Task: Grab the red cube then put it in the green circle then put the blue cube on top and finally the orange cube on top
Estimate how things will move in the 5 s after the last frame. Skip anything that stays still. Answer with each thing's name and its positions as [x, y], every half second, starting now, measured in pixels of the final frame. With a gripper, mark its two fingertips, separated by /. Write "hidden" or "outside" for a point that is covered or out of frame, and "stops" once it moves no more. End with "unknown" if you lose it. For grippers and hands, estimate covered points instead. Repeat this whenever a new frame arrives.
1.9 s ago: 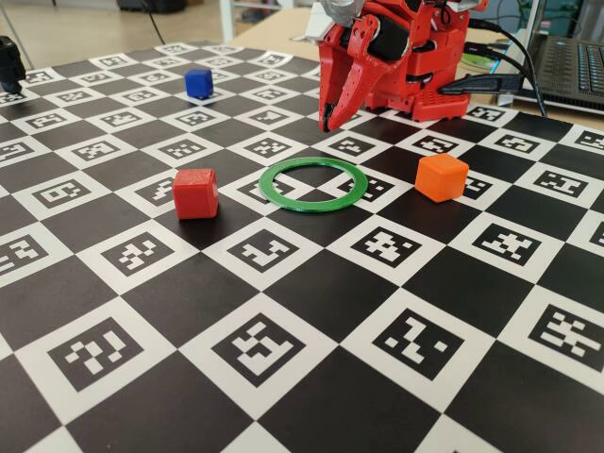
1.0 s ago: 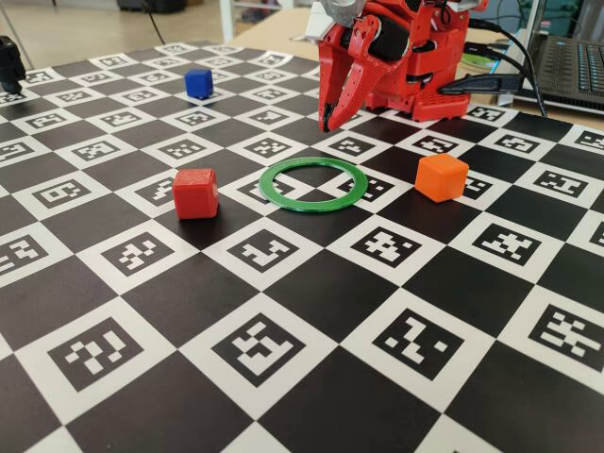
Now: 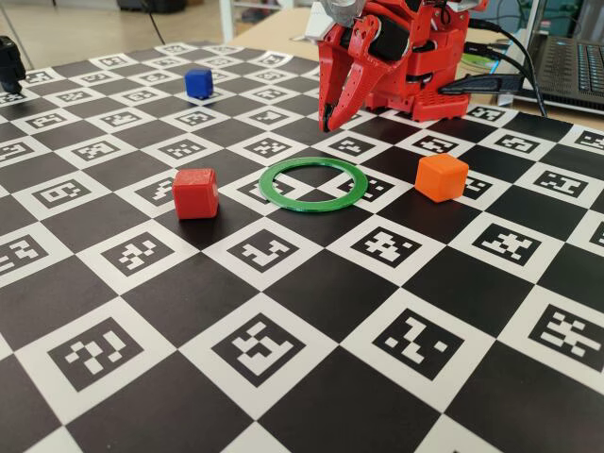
red robot gripper: [330, 129]/[324, 130] [330, 129]/[324, 130] [335, 127]/[328, 128] [341, 124]/[333, 125] outside outside [165, 0]/[252, 24] [140, 119]/[240, 102] [136, 187]/[231, 153] [138, 228]/[222, 188] [165, 236]/[215, 187]

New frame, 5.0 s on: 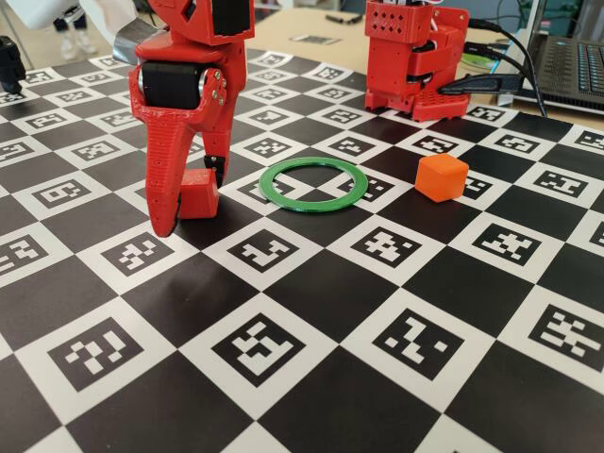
red cube: [195, 193] [195, 194] [196, 195] [217, 182] [230, 115] [258, 73] [285, 110] [311, 147] [307, 161] [309, 165] [311, 167]
red robot gripper: [165, 236]/[215, 187] [166, 239]/[203, 188] [180, 225]/[201, 190] [204, 206]/[221, 176] [209, 137]/[236, 112] [232, 90]/[272, 72] [260, 127]/[298, 109] [288, 164]/[323, 146] [284, 177]/[319, 160] [286, 181]/[319, 164] [289, 183]/[322, 165]

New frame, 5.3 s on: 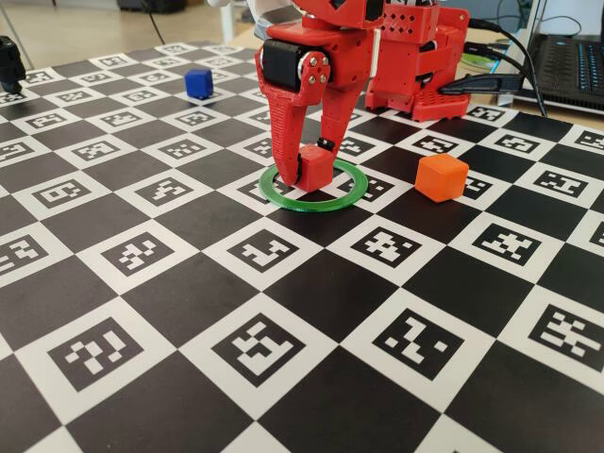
red robot gripper: [291, 184]/[324, 166] [274, 186]/[331, 158] [227, 114]/[299, 98] [140, 44]/[213, 42] [148, 47]/[213, 44] [162, 70]/[221, 64] [167, 87]/[225, 81] [162, 92]/[225, 88] [160, 90]/[223, 90] [162, 85]/[220, 90] [169, 85]/[224, 90]

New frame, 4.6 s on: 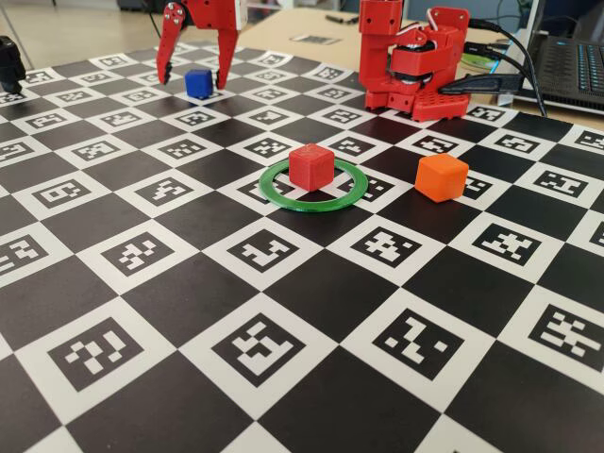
blue cube: [198, 83] [198, 83] [198, 83] [197, 84] [174, 35] [169, 6] [239, 22] [310, 77] [311, 120] [311, 129] [310, 129]
red robot gripper: [162, 85]/[220, 90] [171, 85]/[225, 90] [172, 88]/[218, 91] [184, 88]/[215, 91] [156, 43]/[194, 43] [143, 17]/[189, 13] [210, 40]/[255, 22] [280, 96]/[319, 76] [283, 137]/[320, 118] [285, 146]/[321, 127] [284, 146]/[319, 128]

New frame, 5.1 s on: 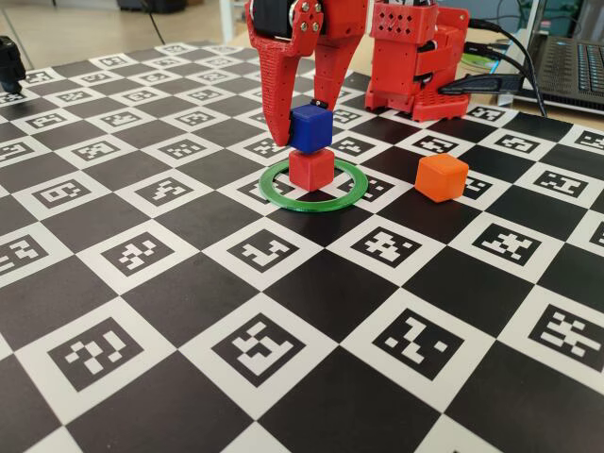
red robot gripper: [283, 145]/[319, 127] [287, 148]/[323, 130] [278, 149]/[327, 124] [292, 109]/[352, 89] [363, 63]/[420, 51] [420, 111]/[475, 91] [412, 166]/[473, 148] [410, 193]/[467, 173] [398, 198]/[465, 180] [386, 203]/[463, 186] [389, 200]/[460, 181]

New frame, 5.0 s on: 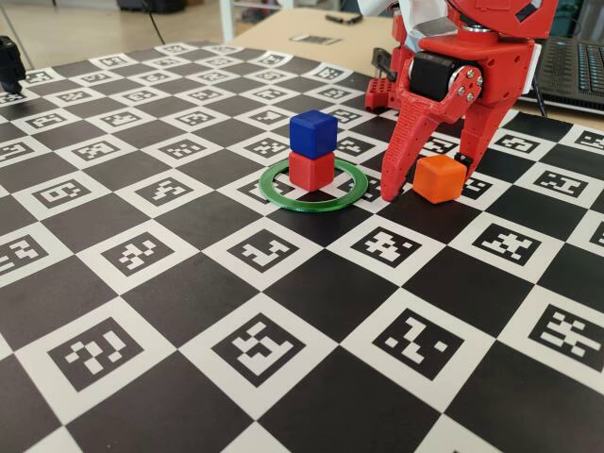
orange cube: [439, 178] [447, 176] [428, 133] [385, 63] [348, 41] [318, 57] [314, 79] [310, 96] stops
red robot gripper: [389, 200]/[460, 181] [424, 198]/[462, 179] [406, 158]/[442, 133] [362, 88]/[399, 62] [324, 67]/[361, 41] [293, 82]/[330, 57] [290, 102]/[327, 80] [287, 119]/[324, 98] outside outside outside

